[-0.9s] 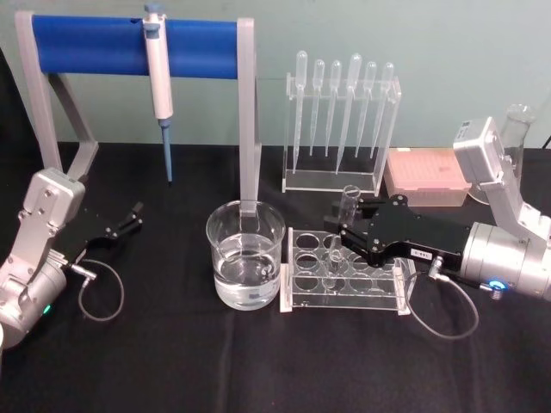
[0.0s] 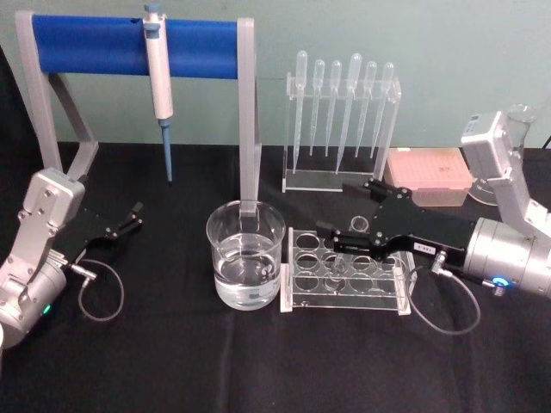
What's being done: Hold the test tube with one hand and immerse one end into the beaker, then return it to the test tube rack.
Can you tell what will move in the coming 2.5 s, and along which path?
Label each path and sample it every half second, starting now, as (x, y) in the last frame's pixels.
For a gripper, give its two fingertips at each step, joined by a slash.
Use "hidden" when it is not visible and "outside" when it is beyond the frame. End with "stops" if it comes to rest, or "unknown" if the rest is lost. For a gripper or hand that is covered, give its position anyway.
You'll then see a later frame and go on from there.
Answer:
robot's right gripper: (322, 230)/(347, 189) (342, 173)/(380, 131) (407, 165)/(458, 144) (411, 181)/(463, 163) stops

